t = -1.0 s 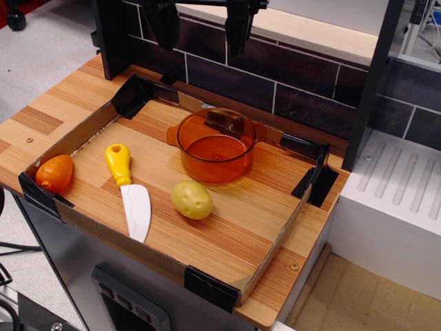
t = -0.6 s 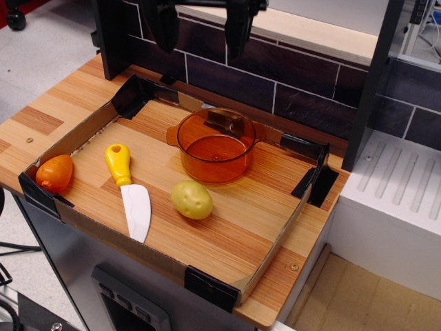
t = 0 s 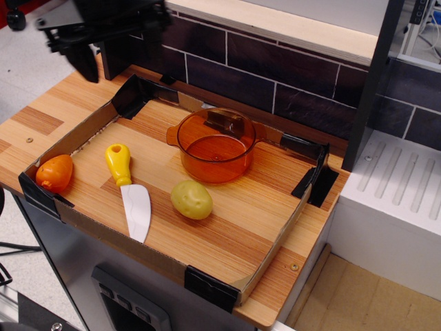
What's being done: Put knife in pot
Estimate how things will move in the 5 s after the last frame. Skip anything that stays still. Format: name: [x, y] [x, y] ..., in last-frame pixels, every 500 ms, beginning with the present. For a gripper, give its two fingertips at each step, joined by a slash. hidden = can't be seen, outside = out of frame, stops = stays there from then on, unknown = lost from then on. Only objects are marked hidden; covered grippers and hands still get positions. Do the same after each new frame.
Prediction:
toy knife with yellow handle: [130, 192] [130, 192] [130, 192] [130, 192] [130, 192] [137, 183] [147, 135] [212, 118] [236, 124] [234, 136] [232, 148]
black robot gripper: [94, 82]/[154, 63] [77, 114]/[134, 102] [72, 142]/[125, 130] [88, 163]/[141, 150] [96, 177]/[140, 167] [103, 169]/[136, 160] [107, 130]/[142, 114] [167, 115]/[198, 100] [192, 120]/[223, 105] [179, 107]/[220, 87] [165, 94]/[218, 70]

